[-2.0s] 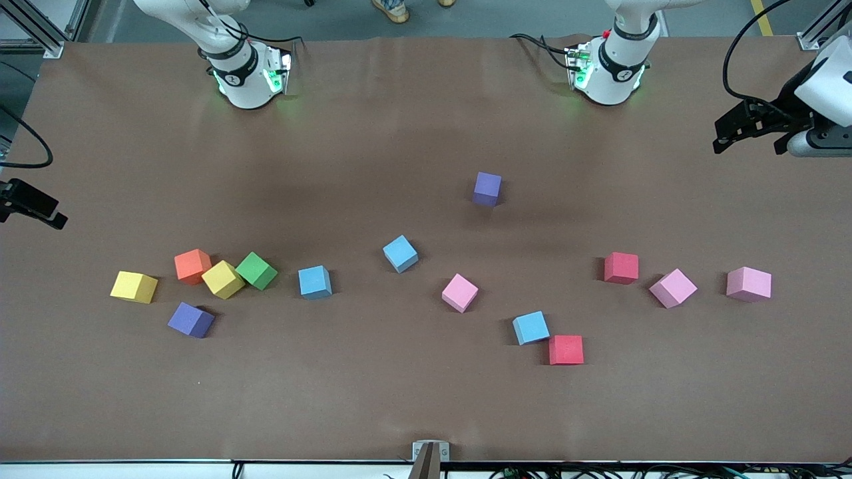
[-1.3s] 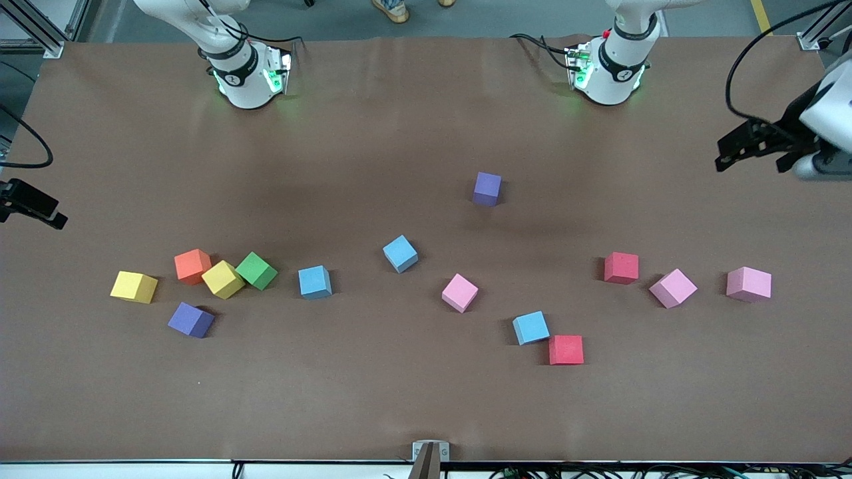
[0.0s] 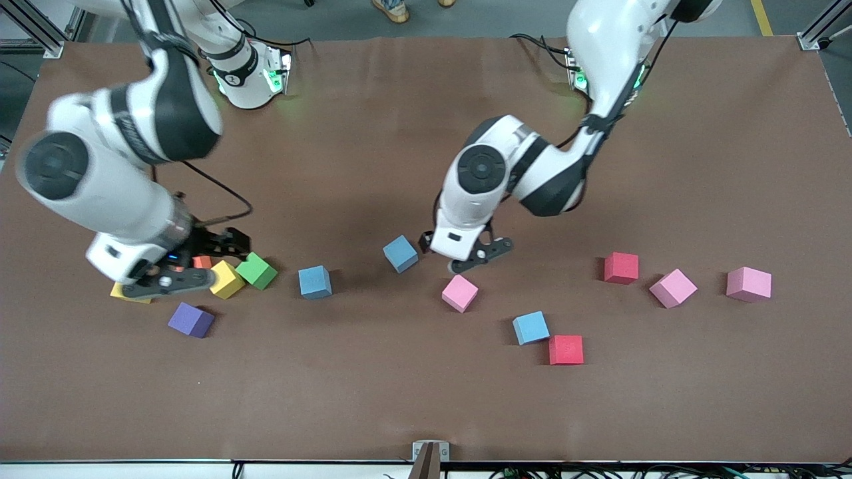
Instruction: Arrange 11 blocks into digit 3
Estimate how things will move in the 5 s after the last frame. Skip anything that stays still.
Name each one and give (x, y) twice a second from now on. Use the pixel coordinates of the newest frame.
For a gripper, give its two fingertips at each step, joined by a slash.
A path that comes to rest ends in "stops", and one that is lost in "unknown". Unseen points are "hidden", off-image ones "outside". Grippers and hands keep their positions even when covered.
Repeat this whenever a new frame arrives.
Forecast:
blue cube: (401, 253) (401, 253) (401, 253) (401, 253) (401, 253) (403, 253) (424, 210) (432, 176) stops
blue cube: (314, 282) (314, 282) (314, 282) (314, 282) (314, 282) (314, 282) (314, 282) (308, 283) (220, 306) (216, 311) (209, 314)
robot's left gripper: (436, 249)/(471, 234) (400, 258)/(428, 238) (391, 255)/(416, 232) (387, 262)/(412, 239) (388, 263)/(410, 243) (394, 256)/(411, 245) (410, 207)/(428, 201) (422, 171)/(441, 171) (422, 177)/(440, 177) stops
robot's right gripper: (191, 264)/(239, 256) (259, 282)/(300, 272) (289, 295)/(326, 286) (291, 293)/(327, 285) (296, 292)/(330, 282) (297, 292)/(331, 282) (300, 291)/(329, 283) (295, 291)/(317, 285) (201, 314)/(226, 309) (201, 319)/(224, 314) (192, 322)/(215, 318)

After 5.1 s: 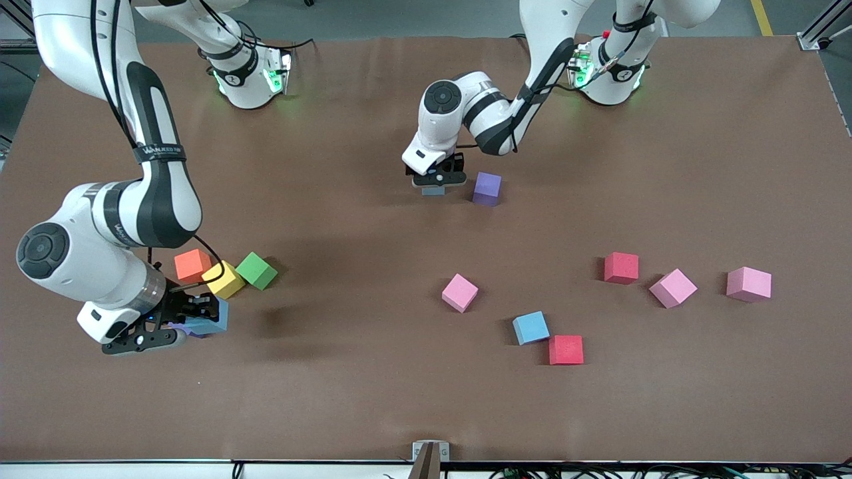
blue cube: (208, 314) (235, 295) (276, 272) (301, 243) (352, 219) (376, 203) (390, 191) (403, 190) (406, 188) stops
purple cube: (487, 189) (487, 189) (487, 189) (487, 189) (487, 189) (487, 188) (485, 186) (478, 185) (470, 180) (465, 181) (460, 182)
robot's left gripper: (417, 178)/(446, 176) (414, 170)/(448, 168) (466, 184)/(500, 174) (488, 204)/(505, 176) (489, 198)/(492, 166) (486, 196)/(489, 166) (486, 194)/(488, 174) (479, 195)/(480, 176) (470, 186)/(466, 166) (468, 188)/(464, 169) (461, 191)/(458, 172)
robot's right gripper: (192, 322)/(215, 318) (220, 300)/(242, 302) (261, 276)/(280, 284) (286, 242)/(302, 253) (341, 215)/(353, 229) (365, 196)/(372, 213) (384, 183)/(387, 201) (398, 182)/(398, 199) (403, 178)/(402, 195) stops

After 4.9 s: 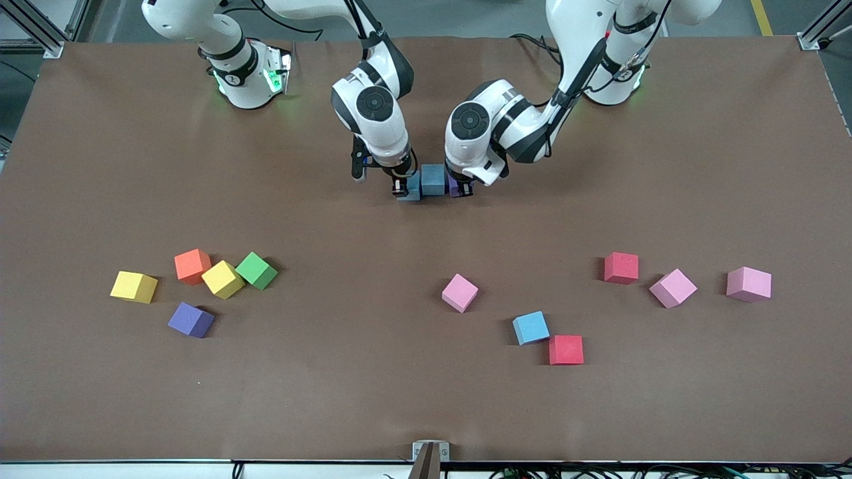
robot's left gripper: (462, 191)/(458, 171) (461, 191)/(459, 172) (459, 188)/(457, 169) (457, 188)/(456, 169) (455, 189)/(454, 169) (455, 188)/(454, 169) (453, 187)/(452, 168) (449, 190)/(448, 171) (450, 194)/(448, 163) (451, 179)/(450, 147) (473, 198)/(477, 161)
robot's right gripper: (404, 176)/(404, 193) (404, 175)/(404, 192) (399, 164)/(398, 193) (399, 163)/(396, 194) (397, 162)/(395, 194) (358, 177)/(375, 207) (304, 214)/(334, 232) (250, 245)/(283, 262) (171, 282)/(207, 298) (147, 279)/(183, 295) (150, 283)/(189, 294)

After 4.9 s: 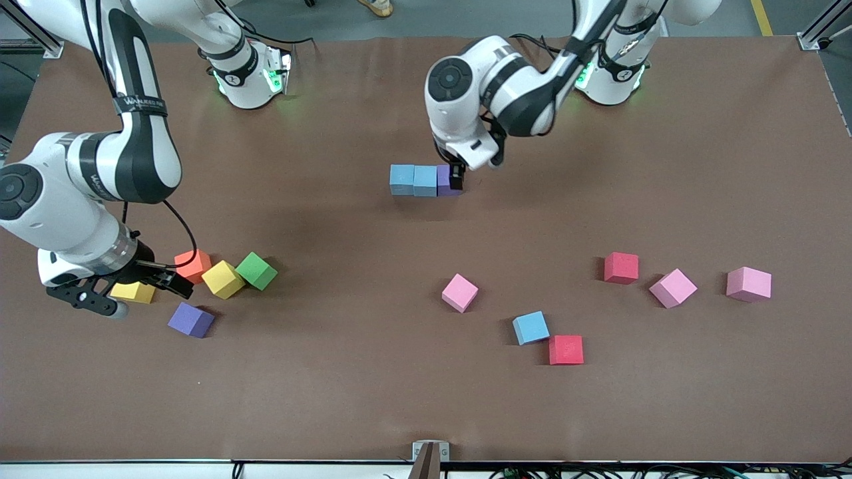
purple cube: (190, 319) (190, 319) (190, 319) (190, 319) (190, 319) (190, 319) (190, 319) (191, 321) (213, 313) (276, 290) (362, 254)
robot's left gripper: (458, 184)/(461, 149) (526, 235)/(541, 196) (597, 245)/(635, 217) (665, 233)/(717, 218) (729, 176)/(792, 176) (744, 178)/(805, 180) (756, 181)/(819, 183) stops
robot's right gripper: (149, 281)/(187, 295) (156, 276)/(194, 287) (148, 285)/(180, 302) (161, 302)/(190, 319) (164, 307)/(193, 323) (167, 313)/(197, 329) (168, 315)/(198, 331) (176, 320)/(195, 330) (186, 322)/(205, 327) (252, 296)/(272, 295) (357, 261)/(377, 259)

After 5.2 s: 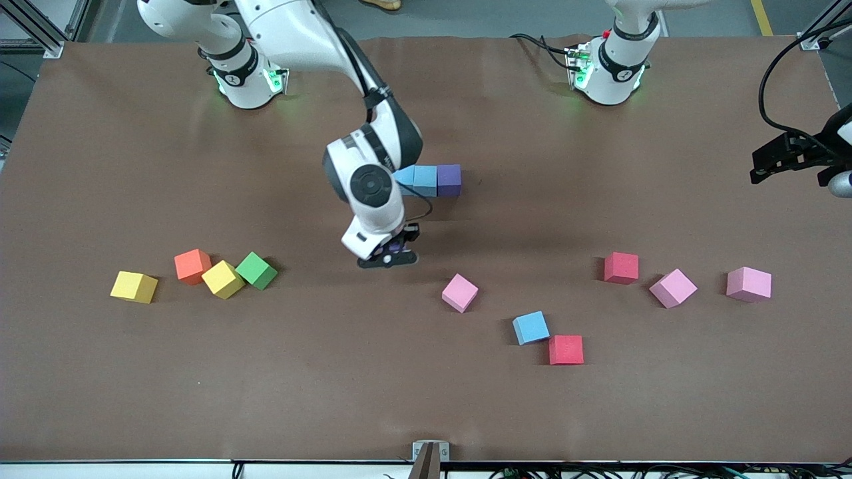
purple cube: (395, 238) (406, 219) (406, 208) hidden hidden hidden hidden (401, 202) stops
robot's left gripper: (754, 179)/(817, 181) (753, 180)/(815, 181) (753, 180)/(815, 181) (752, 178)/(814, 180) (752, 178)/(814, 179) (752, 178)/(814, 179) (752, 177)/(814, 179) (738, 179)/(800, 183) (709, 212)/(766, 217) (698, 222)/(752, 229) (695, 233)/(749, 239)
robot's right gripper: (383, 244)/(402, 242) (394, 225)/(412, 223) (395, 219)/(413, 216) (395, 214)/(413, 211) (394, 211)/(412, 208) (394, 205)/(411, 202) (379, 215)/(414, 211) (323, 240)/(362, 236) (233, 275)/(271, 262) (230, 282)/(257, 254) (240, 285)/(262, 256)

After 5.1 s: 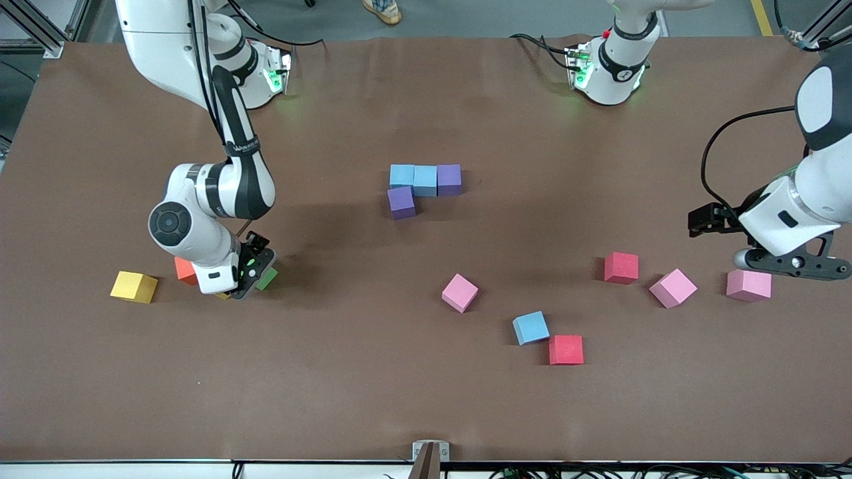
green cube: (257, 270) (257, 270) (257, 270) (268, 269) (308, 264) (359, 251) (395, 240) (406, 230) stops
robot's left gripper: (693, 233)/(747, 240) (678, 237)/(731, 245) (673, 236)/(726, 244) stops
robot's right gripper: (241, 284)/(263, 255) (246, 280)/(269, 252) (245, 283)/(267, 256) (257, 278)/(269, 261) (296, 278)/(312, 262) (357, 259)/(377, 251) (387, 247)/(407, 243) (396, 234)/(416, 230) stops

